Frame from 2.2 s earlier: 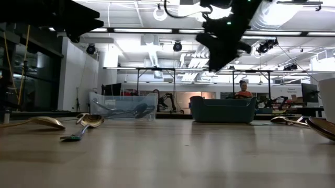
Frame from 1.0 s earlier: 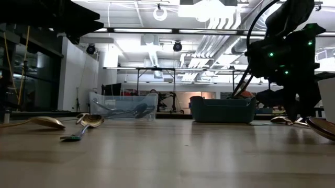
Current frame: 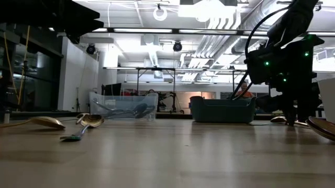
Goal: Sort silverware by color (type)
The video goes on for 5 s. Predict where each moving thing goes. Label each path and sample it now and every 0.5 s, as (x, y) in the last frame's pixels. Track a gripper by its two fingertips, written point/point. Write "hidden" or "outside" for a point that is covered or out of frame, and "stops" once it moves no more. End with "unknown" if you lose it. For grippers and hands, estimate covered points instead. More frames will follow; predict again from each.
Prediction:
gold spoon: (292, 122) (289, 122) (289, 120) (287, 112) (285, 103) (276, 92) (237, 70) (197, 43) (160, 25) (138, 22) (129, 28)
robot's left gripper: (103, 23)/(100, 16) (103, 23)/(99, 15) (103, 23)/(99, 15) (103, 23)/(99, 15) (103, 23)/(99, 15) (103, 24)/(99, 16) (103, 24)/(99, 16) (106, 27)/(103, 19) (123, 24)/(119, 17) (130, 24)/(124, 9) (132, 19)/(127, 8)
robot's right gripper: (294, 126)/(302, 124) (298, 126)/(299, 125) (297, 126)/(298, 126) (296, 126)/(297, 125) (297, 123)/(298, 123) (274, 83)/(275, 83) (236, 54)/(237, 54) (196, 49)/(197, 49) (163, 17)/(163, 18) (129, 23)/(130, 24) (126, 29)/(126, 29)

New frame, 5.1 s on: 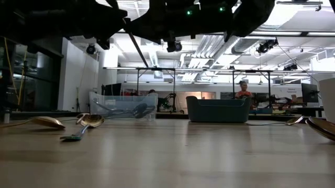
gold spoon: (127, 29) (125, 31) (104, 9) (34, 27) hidden hidden hidden hidden hidden hidden hidden
robot's left gripper: (131, 20)/(128, 14) (129, 25)/(129, 24) (110, 29)/(110, 29) outside outside outside outside (63, 49)/(49, 46) (39, 86)/(33, 79) (54, 92)/(57, 89) (37, 107)/(39, 107)
robot's right gripper: (126, 29)/(126, 29) (128, 29)/(133, 34) (165, 45)/(175, 44) (173, 50)/(183, 49) (173, 50)/(183, 49) (173, 50)/(183, 49) (173, 50)/(183, 49) (172, 51)/(182, 50) (171, 53)/(181, 52) stops

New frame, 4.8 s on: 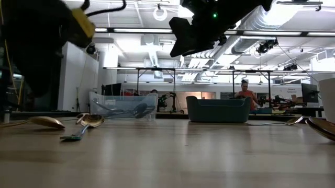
gold spoon: (31, 123) (31, 123) (31, 123) (32, 123) (33, 123) (35, 122) (46, 85) (67, 31) (86, 28) (106, 25) (113, 28)
robot's left gripper: (44, 95)/(47, 92) (32, 114)/(33, 117) (27, 115)/(33, 117) (27, 115)/(33, 117) (15, 125)/(19, 128) (26, 128)/(27, 129) (43, 104)/(43, 104) outside outside outside (116, 8)/(116, 8)
robot's right gripper: (172, 55)/(182, 54) (172, 55)/(182, 54) (172, 55)/(182, 55) (172, 55)/(182, 55) (172, 56)/(182, 55) (172, 55)/(182, 55) (172, 56)/(182, 55) (172, 56)/(182, 55) (172, 56)/(182, 55) (170, 55)/(179, 54) (148, 31)/(155, 34)

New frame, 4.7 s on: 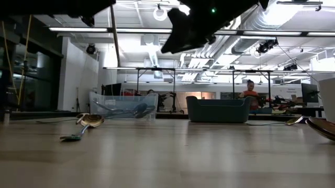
gold spoon: (114, 23) (111, 31) (100, 27) hidden hidden hidden hidden hidden hidden hidden hidden
robot's left gripper: outside (115, 8)/(115, 7) outside outside outside outside outside outside outside outside outside
robot's right gripper: (163, 52)/(172, 52) (147, 28)/(154, 33) (149, 35)/(156, 39) (149, 38)/(157, 42) (150, 39)/(157, 43) (150, 39)/(157, 43) (150, 40)/(157, 44) stops

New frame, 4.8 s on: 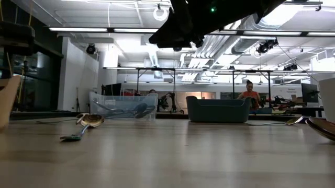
beige plastic bin: (5, 102) (5, 100) (5, 98) (4, 96) stops
robot's left gripper: outside outside outside outside outside (93, 32)/(93, 32) (123, 43)/(123, 40) (126, 17)/(123, 12) (126, 17)/(123, 13) (125, 22)/(123, 17) (125, 22)/(122, 18)
robot's right gripper: (151, 42)/(158, 45) (151, 42)/(158, 46) (151, 43)/(158, 47) (152, 44)/(159, 47) (152, 45)/(159, 48) (152, 46)/(159, 49) (154, 52)/(161, 54) (180, 43)/(186, 44) (238, 57)/(243, 56) (284, 100)/(281, 95) (300, 113)/(292, 109)

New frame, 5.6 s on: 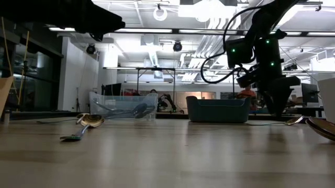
iridescent spoon: (277, 123) (277, 123) (277, 123) (277, 123) (277, 123) (278, 123) (279, 123) (279, 124) (265, 94) (227, 69) (178, 51)
robot's left gripper: (125, 24)/(122, 20) (124, 26)/(122, 22) (125, 25)/(122, 21) (125, 26)/(122, 21) (124, 25)/(122, 21) (125, 24)/(122, 20) (125, 25)/(122, 21) (125, 25)/(122, 21) (123, 31)/(120, 28) (123, 31)/(120, 27) (123, 28)/(119, 24)
robot's right gripper: (278, 116)/(272, 113) (278, 116)/(269, 115) (278, 116)/(269, 115) (280, 116)/(271, 115) (280, 116)/(271, 115) (295, 126)/(285, 124) (290, 126)/(284, 125) (285, 126)/(285, 125) (275, 97)/(275, 97) (205, 57)/(205, 57) (165, 49)/(165, 49)

